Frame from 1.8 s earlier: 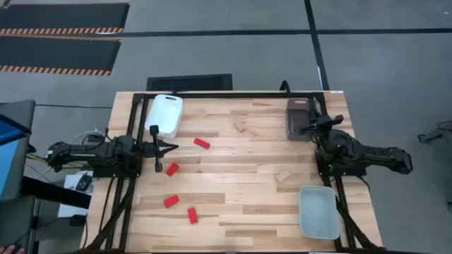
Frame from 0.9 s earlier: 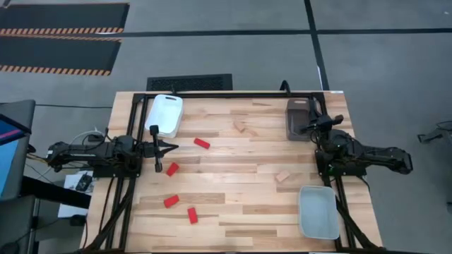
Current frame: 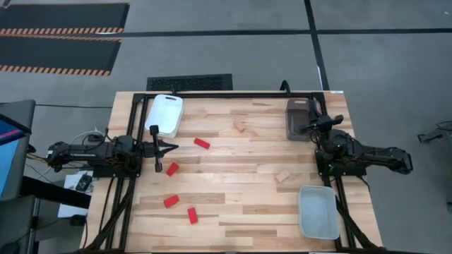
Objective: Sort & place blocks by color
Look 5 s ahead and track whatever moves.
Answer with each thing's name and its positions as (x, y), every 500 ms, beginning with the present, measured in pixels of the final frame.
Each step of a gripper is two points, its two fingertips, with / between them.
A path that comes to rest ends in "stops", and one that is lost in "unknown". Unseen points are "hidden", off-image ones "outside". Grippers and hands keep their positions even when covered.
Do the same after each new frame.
robot's left gripper: (178, 146)/(178, 146) (178, 146)/(178, 146) (178, 151)/(178, 151) (177, 147)/(177, 147) (177, 146)/(177, 146) (172, 127)/(173, 130) (174, 117)/(177, 120) (178, 118)/(180, 121) (177, 113)/(180, 116) (184, 111)/(186, 115) (198, 115)/(200, 118)
robot's right gripper: (311, 108)/(312, 107) (311, 108)/(312, 107) (309, 107)/(310, 107) (309, 107)/(310, 107) (293, 112)/(294, 112) (273, 117)/(275, 115) (241, 121)/(248, 116) (234, 125)/(240, 120) (240, 127)/(243, 124) (247, 123)/(248, 123) (241, 132)/(249, 126)

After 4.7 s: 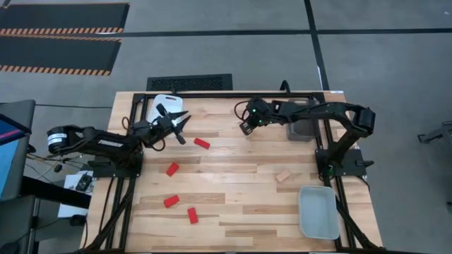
robot's left gripper: (190, 112)/(192, 116) (203, 115)/(206, 119) (212, 117)/(214, 122) (212, 117)/(214, 122) (212, 117)/(214, 122) (212, 117)/(214, 122) (211, 117)/(214, 122) (211, 122)/(213, 127) (202, 125)/(205, 130) (190, 123)/(193, 128) (189, 126)/(192, 130)
robot's right gripper: (244, 122)/(248, 120) (243, 135)/(251, 128) (254, 128)/(258, 126) (292, 110)/(296, 108) (300, 121)/(305, 119) (297, 126)/(305, 122) (289, 114)/(299, 111) (253, 119)/(261, 114) (222, 137)/(227, 129) (205, 147)/(209, 139) (205, 149)/(208, 142)

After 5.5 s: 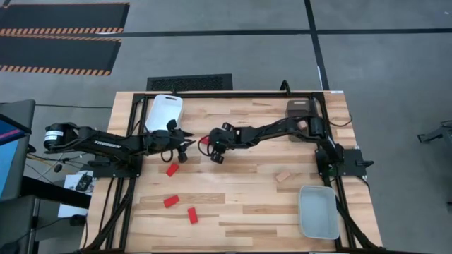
red block: (208, 141) (203, 148) (200, 148) (196, 148) (189, 139) (179, 124) (169, 109) (162, 114) hidden (160, 121) (160, 121)
robot's left gripper: (194, 136)/(196, 141) (198, 140)/(199, 151) (198, 141)/(199, 154) (197, 142)/(198, 152) (197, 145)/(197, 149) (187, 117)/(189, 120) (164, 105)/(168, 107) (159, 105)/(165, 109) (162, 107)/(171, 113) (163, 120)/(171, 126) (160, 121)/(166, 125)
robot's right gripper: (212, 146)/(213, 143) (208, 153)/(209, 148) (205, 152)/(206, 147) (201, 153)/(202, 149) (201, 152)/(202, 147) (217, 132)/(222, 122) (223, 139)/(228, 129) (221, 141)/(226, 131) (203, 156)/(205, 145) (185, 168)/(183, 156) (173, 169)/(171, 158)

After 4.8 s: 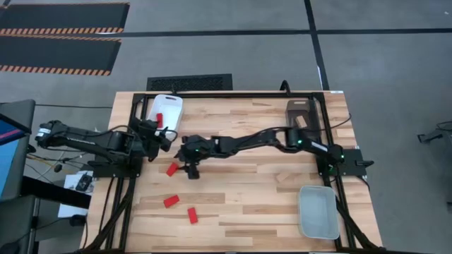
red block: (172, 169) (172, 169) (172, 172) (172, 174) (171, 174) (169, 174) (169, 174) (169, 173) (177, 170) (188, 166) (200, 162)
robot's right gripper: (176, 170)/(174, 158) (173, 171)/(170, 160) (177, 175)/(174, 165) (180, 173)/(178, 168) (176, 173)/(175, 165) (176, 180)/(172, 166) (170, 185)/(166, 171) (170, 175)/(168, 162) (172, 176)/(170, 167) (186, 164)/(185, 160) (198, 168)/(197, 163)

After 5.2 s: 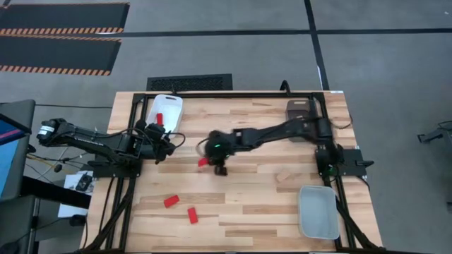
red block: (205, 161) (268, 123) hidden (295, 123) stops
robot's left gripper: (164, 125)/(170, 130) (175, 129)/(181, 134) (186, 134)/(191, 140) (189, 138)/(193, 145) (189, 139)/(193, 146) (191, 148)/(194, 156) (194, 156)/(196, 164) (195, 159)/(197, 167) (196, 161)/(197, 168) (209, 159)/(210, 167) (221, 161)/(220, 170)
robot's right gripper: (207, 163)/(207, 158) (267, 124)/(270, 120) (298, 123)/(303, 121) (295, 127)/(304, 121) (287, 126)/(298, 120) (277, 157)/(286, 148) (283, 185)/(288, 172) (274, 186)/(277, 173) (271, 187)/(273, 177) (276, 187)/(278, 182) (306, 200)/(310, 196)

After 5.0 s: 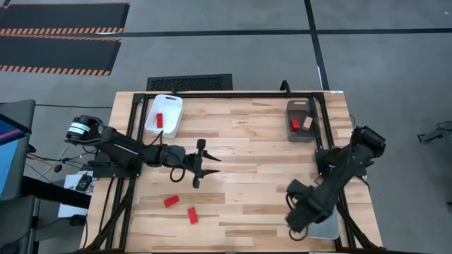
robot's left gripper: (221, 161)/(220, 170) (221, 166)/(219, 174) (219, 171)/(217, 179) (216, 165)/(215, 174) (208, 173)/(208, 182) (190, 182)/(190, 191) (188, 202)/(187, 210) (193, 195)/(193, 203) (193, 192)/(193, 201) (186, 210)/(185, 219) (190, 209)/(189, 217)
robot's right gripper: (306, 200)/(310, 196) (314, 214)/(318, 210) (307, 213)/(315, 207) (304, 204)/(312, 196) (250, 191)/(255, 180) (212, 201)/(211, 189) (201, 210)/(198, 199) (204, 212)/(200, 201) (204, 214)/(201, 203) (199, 215)/(194, 204) (199, 215)/(195, 204)

